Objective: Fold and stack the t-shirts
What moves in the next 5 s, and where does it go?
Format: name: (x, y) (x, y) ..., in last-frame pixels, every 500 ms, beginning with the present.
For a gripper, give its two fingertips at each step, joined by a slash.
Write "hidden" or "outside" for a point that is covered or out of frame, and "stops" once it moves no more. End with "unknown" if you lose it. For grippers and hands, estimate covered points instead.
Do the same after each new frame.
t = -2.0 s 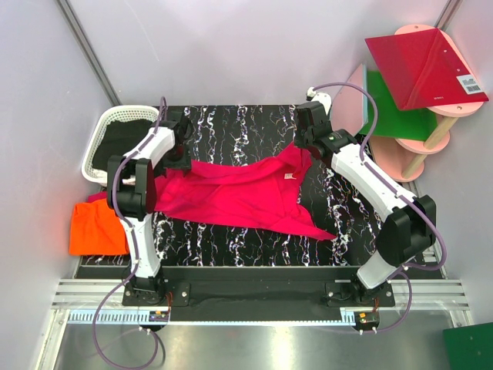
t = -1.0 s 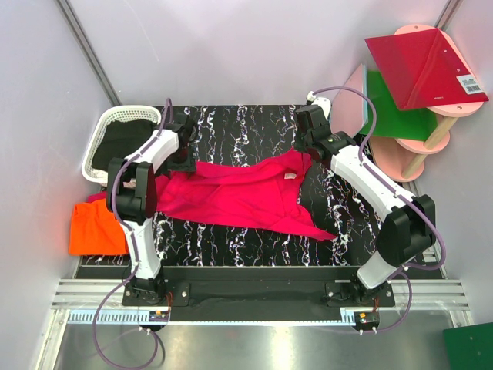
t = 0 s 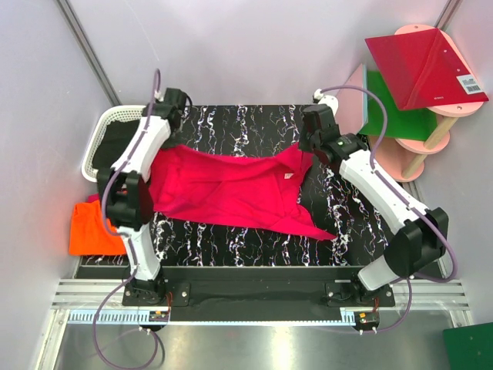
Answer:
crimson t-shirt: (235, 190) (237, 192) (212, 205) (182, 236) (181, 243) (182, 244) (182, 244) (182, 244) (182, 242) (192, 230) (233, 202)
robot's left gripper: (164, 149)/(164, 149) (123, 158)/(123, 158) (64, 173)/(64, 173) (141, 129)/(141, 129) (141, 154)/(141, 154) (127, 167)/(127, 167) (127, 174)/(127, 174) (127, 178)/(127, 178) (128, 179)/(128, 179) (130, 180)/(130, 180) (118, 179)/(118, 179)
robot's right gripper: (305, 141)/(305, 141) (333, 131)/(333, 131) (380, 132)/(380, 132) (321, 117)/(321, 117) (259, 204)/(272, 198) (213, 263)/(223, 250) (197, 268)/(213, 253) (172, 258)/(189, 246) (185, 258)/(185, 258) (229, 166)/(229, 166) (323, 142)/(323, 142)

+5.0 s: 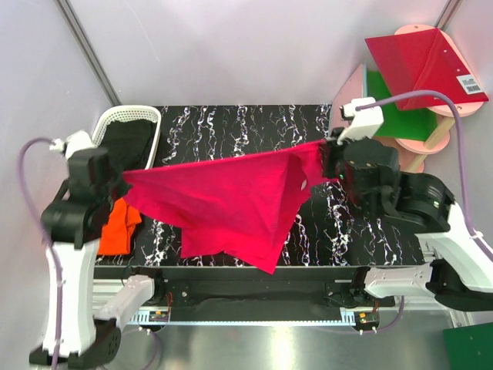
crimson t-shirt: (234, 201) (225, 203) (219, 202) (228, 184) (232, 171) (237, 143) (241, 153) (242, 203) (230, 197) (237, 190) (240, 188)
robot's left gripper: (118, 179)/(118, 179) (69, 178)/(69, 178) (132, 139)/(132, 139) (156, 130)/(156, 130) (166, 130)/(166, 130) (137, 103)/(137, 103) (115, 151)/(115, 151) (142, 137)/(142, 137) (155, 138)/(155, 138) (168, 132)/(168, 132) (169, 132)/(169, 132)
robot's right gripper: (323, 143)/(323, 143) (356, 142)/(356, 142) (337, 133)/(337, 133) (313, 122)/(313, 122) (302, 114)/(302, 114) (311, 72)/(311, 72) (358, 104)/(358, 104) (326, 108)/(326, 108) (284, 131)/(284, 131) (284, 119)/(303, 120) (285, 126)/(300, 127)

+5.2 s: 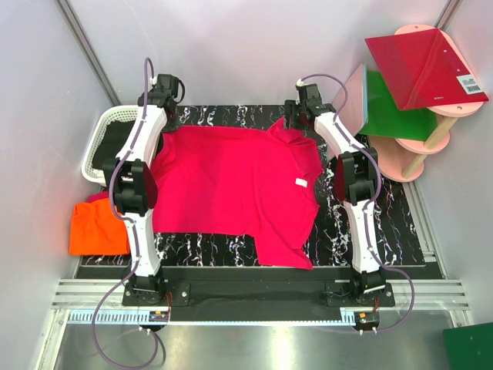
crimson t-shirt: (240, 188) (240, 188) (240, 188) (240, 188) (240, 187) (240, 185) (242, 193) (243, 198) stops
robot's left gripper: (169, 132)/(169, 132) (169, 133)/(169, 133) (172, 133)/(172, 133) (173, 136)/(173, 136) (172, 136)/(172, 136) (164, 130)/(164, 130) (158, 147)/(158, 147) (148, 161)/(172, 159) (146, 155)/(171, 152) (153, 160)/(178, 158) (153, 162)/(178, 160)
robot's right gripper: (284, 127)/(299, 128) (289, 131)/(289, 131) (286, 127)/(302, 128) (287, 129)/(300, 130) (292, 130)/(292, 130) (305, 111)/(305, 111) (311, 130)/(311, 130) (307, 175)/(307, 175) (300, 163)/(317, 168) (290, 151)/(303, 156) (293, 152)/(293, 152)

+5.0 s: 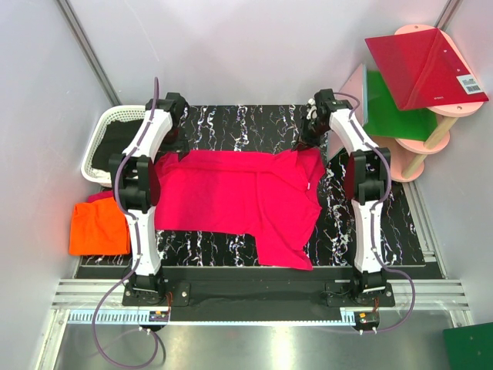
crimson t-shirt: (243, 198) (243, 200) (243, 200) (243, 200) (248, 185) (248, 184) (248, 184) (248, 184) (257, 178) stops
robot's left gripper: (153, 162)/(178, 160) (154, 163)/(178, 161) (171, 160)/(171, 160) (182, 165)/(182, 165) (179, 154)/(179, 154) (168, 175)/(192, 172) (181, 161)/(181, 161) (173, 150)/(173, 150) (175, 153)/(175, 153) (163, 193)/(190, 186) (162, 226)/(188, 218)
robot's right gripper: (293, 152)/(293, 152) (294, 188)/(303, 193) (298, 172)/(298, 172) (298, 183)/(298, 183) (299, 154)/(299, 154) (294, 142)/(307, 146) (271, 139)/(271, 139) (276, 148)/(276, 148) (292, 143)/(292, 143) (280, 137)/(303, 139) (307, 225)/(332, 230)

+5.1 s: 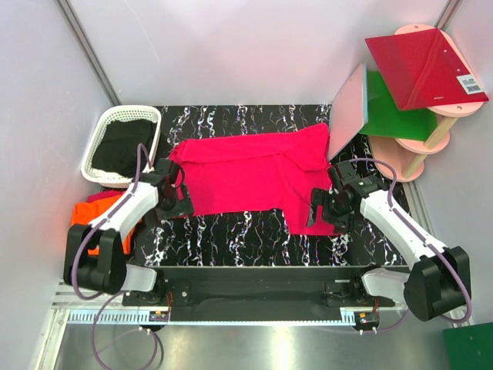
crimson t-shirt: (258, 177) (258, 177) (259, 177) (259, 177) (258, 178) (258, 179) (258, 177) (257, 172) (253, 169) (251, 167) (249, 164)
robot's left gripper: (163, 225)/(188, 217) (163, 224)/(187, 216) (176, 210)/(176, 210) (174, 212)/(174, 212) (171, 216)/(171, 216) (170, 216)/(170, 216) (165, 207)/(165, 207) (166, 190)/(166, 190) (165, 177)/(173, 175) (156, 179)/(180, 173) (159, 189)/(183, 184)
robot's right gripper: (308, 225)/(332, 231) (304, 229)/(328, 236) (293, 238)/(303, 237) (301, 232)/(301, 232) (284, 231)/(304, 227) (284, 234)/(284, 234) (295, 224)/(295, 224) (291, 198)/(291, 198) (296, 185)/(296, 185) (295, 178)/(295, 178) (292, 158)/(292, 158)

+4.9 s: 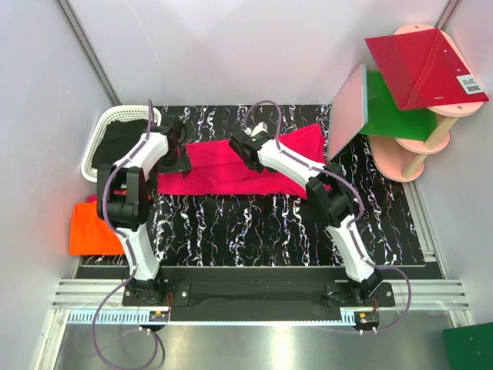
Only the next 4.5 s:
robot's left gripper: (158, 182)/(182, 177) (159, 191)/(183, 186) (158, 193)/(182, 188) (161, 192)/(185, 188) (162, 200)/(187, 197) stops
robot's right gripper: (292, 162)/(292, 162) (296, 148)/(296, 148) (300, 152)/(314, 139) (297, 150)/(320, 143) (280, 165)/(301, 165) (273, 160)/(294, 160) (274, 149)/(291, 149) (281, 153)/(299, 152) (291, 154)/(291, 154) (288, 127)/(288, 127)

